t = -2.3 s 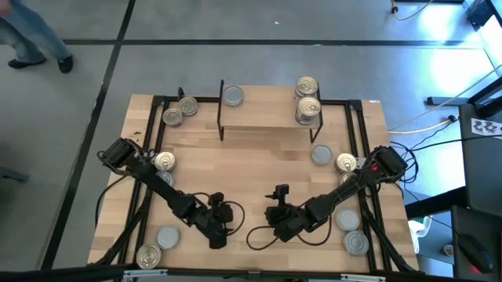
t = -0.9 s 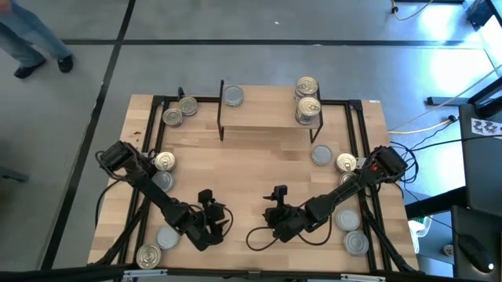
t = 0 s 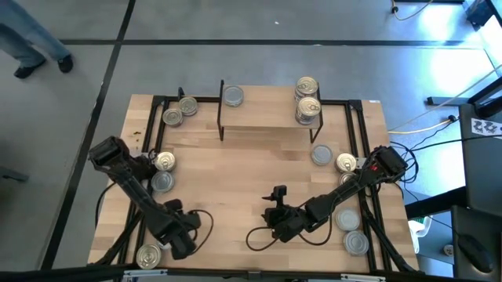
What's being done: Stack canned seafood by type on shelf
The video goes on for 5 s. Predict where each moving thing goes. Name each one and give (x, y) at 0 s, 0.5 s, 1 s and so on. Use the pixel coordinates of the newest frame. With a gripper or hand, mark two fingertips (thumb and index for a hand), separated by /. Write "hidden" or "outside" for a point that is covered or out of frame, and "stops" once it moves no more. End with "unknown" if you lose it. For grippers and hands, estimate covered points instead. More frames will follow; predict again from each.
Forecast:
silver flat can: (168, 237) hidden hidden (196, 226) (219, 214) (239, 205) (244, 205) (246, 204) (246, 204) (245, 204) (243, 201)
passer-by's hand: outside (25, 2)/(20, 7) outside (106, 43)/(103, 50) (176, 40)/(172, 47) (268, 33)/(263, 40) (368, 23)/(363, 30) outside outside outside outside
robot's left gripper: (181, 223)/(183, 237) (166, 225)/(169, 239) (174, 225)/(177, 238) (196, 217)/(198, 231) (221, 204)/(223, 218) (248, 197)/(250, 210) (242, 197)/(242, 211) (242, 205)/(240, 218) (242, 203)/(240, 216) (243, 197)/(242, 211) (239, 195)/(238, 208)
robot's right gripper: (262, 215)/(262, 199) (261, 215)/(262, 199) (261, 215)/(262, 199) (262, 215)/(262, 199) (262, 215)/(262, 199) (266, 215)/(265, 200) (266, 220)/(265, 204) (265, 222)/(264, 206) (264, 223)/(262, 208) (264, 226)/(261, 210) (260, 223)/(257, 208)

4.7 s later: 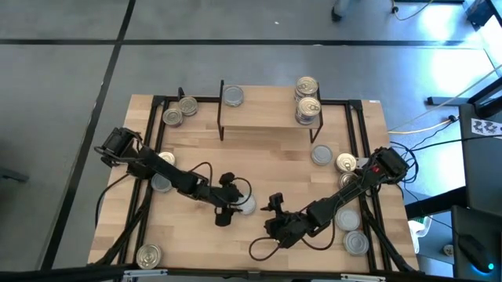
silver flat can: (245, 204) (242, 199) (241, 196) (241, 196) (241, 196) (241, 195) (241, 193) (246, 192) (249, 161) (244, 137) (239, 113)
robot's left gripper: (243, 197)/(242, 210) (237, 192)/(237, 204) (237, 190)/(237, 202) (237, 189)/(237, 201) (237, 189)/(237, 201) (237, 189)/(237, 201) (237, 188)/(237, 200) (234, 182)/(234, 195) (227, 174)/(229, 187) (227, 174)/(230, 186) (228, 167)/(231, 179)
robot's right gripper: (264, 226)/(261, 210) (257, 219)/(253, 204) (252, 209)/(247, 197) (252, 208)/(247, 196) (250, 207)/(245, 196) (247, 199)/(242, 189) (245, 196)/(243, 191) (250, 196)/(249, 192) (253, 165)/(252, 160) (252, 129)/(252, 123) (248, 106)/(249, 100)

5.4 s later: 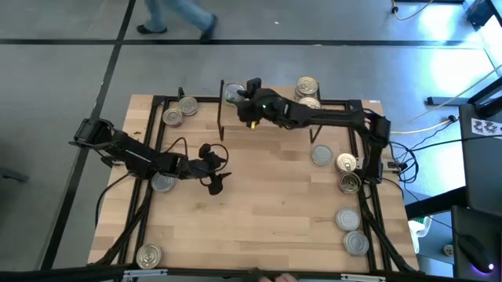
operator's hand: (261, 280)/(262, 277) (259, 278)/(255, 267) (259, 277)/(255, 265) (258, 279)/(253, 267) (258, 280)/(253, 268) (259, 280)/(254, 270) (260, 280)/(254, 271) outside outside outside outside
robot's left gripper: (228, 161)/(231, 173) (227, 160)/(231, 172) (227, 160)/(231, 172) (226, 160)/(230, 172) (226, 160)/(230, 172) (226, 160)/(230, 172) (226, 160)/(230, 172) (227, 163)/(230, 175) (226, 172)/(229, 184) (229, 177)/(231, 189) (212, 178)/(215, 191)
robot's right gripper: (239, 97)/(239, 91) (237, 96)/(237, 90) (238, 97)/(238, 87) (237, 101)/(236, 91) (237, 103)/(236, 91) (237, 103)/(237, 92) (238, 108)/(238, 96) (251, 148)/(248, 137) (258, 172)/(255, 161) (264, 182)/(261, 171) (252, 190)/(250, 179)

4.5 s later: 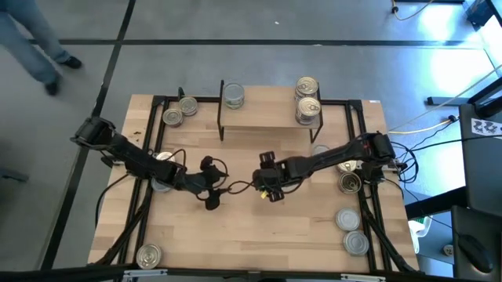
silver flat can: (162, 182) (162, 182) (162, 182) (168, 184) (174, 185) hidden hidden (237, 188) stops
passer-by's hand: outside outside (60, 54)/(59, 63) (82, 47)/(79, 57) (137, 48)/(134, 57) (190, 50)/(188, 58) (235, 43)/(232, 51) (296, 11)/(291, 18) outside outside outside
robot's left gripper: (229, 177)/(231, 189) (212, 178)/(215, 191) (171, 175)/(178, 184) (167, 184)/(170, 190) (194, 196)/(195, 201) (173, 180)/(175, 184) (194, 196)/(194, 198) (232, 195)/(232, 195) (237, 189)/(237, 189) (236, 187)/(236, 187) (232, 182)/(232, 182)
robot's right gripper: (264, 182)/(261, 171) (252, 190)/(250, 179) (247, 190)/(245, 179) (247, 190)/(245, 179) (255, 189)/(252, 179) (254, 189)/(251, 178) (260, 190)/(256, 179) (271, 188)/(268, 178) (268, 186)/(266, 175) (258, 190)/(255, 179) (251, 194)/(247, 183)

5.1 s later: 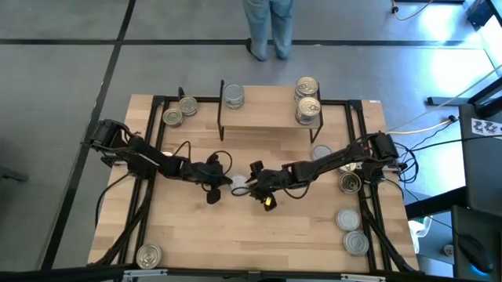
silver flat can: (239, 185) (239, 182) (239, 180) (238, 177) (238, 175) (238, 174) (238, 172) (243, 171) (248, 171) (245, 172) (242, 171)
robot's left gripper: (232, 181)/(232, 181) (232, 178)/(232, 178) (232, 175)/(232, 175) (232, 171)/(232, 171) (232, 170)/(232, 170) (232, 170)/(232, 170) (232, 170)/(232, 170) (232, 172)/(232, 172) (239, 165)/(239, 172) (240, 163)/(239, 178) (240, 168)/(240, 175)
robot's right gripper: (250, 196)/(246, 185) (248, 196)/(243, 181) (246, 191)/(240, 179) (246, 188)/(240, 176) (246, 183)/(240, 171) (245, 180)/(237, 171) (241, 172)/(238, 165) (246, 171)/(244, 167) (254, 170)/(254, 165) (246, 169)/(246, 164) (243, 173)/(243, 166)

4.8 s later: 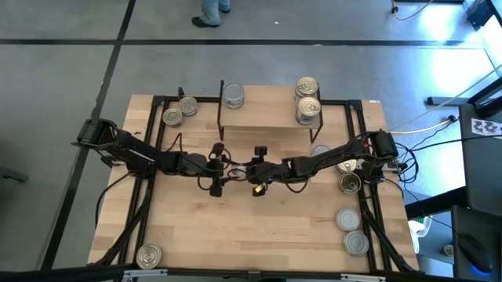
silver flat can: (241, 172) (242, 163) (236, 133) (233, 121) (230, 114) stops
robot's left gripper: (240, 165)/(240, 177) (240, 158)/(240, 165) (232, 126)/(233, 132) (231, 116)/(232, 123) (228, 109)/(229, 116) (228, 110)/(230, 117) (229, 112)/(232, 125) (217, 144)/(219, 158) (190, 200)/(192, 208) (203, 217)/(204, 223) (228, 210)/(228, 215)
robot's right gripper: (243, 170)/(243, 164) (261, 182)/(260, 165) (270, 191)/(270, 175) (269, 190)/(270, 175) (269, 190)/(270, 175) (269, 190)/(270, 175) (269, 190)/(270, 175) (269, 190)/(270, 175) (269, 189)/(270, 174) (272, 194)/(273, 179) (330, 215)/(333, 200)

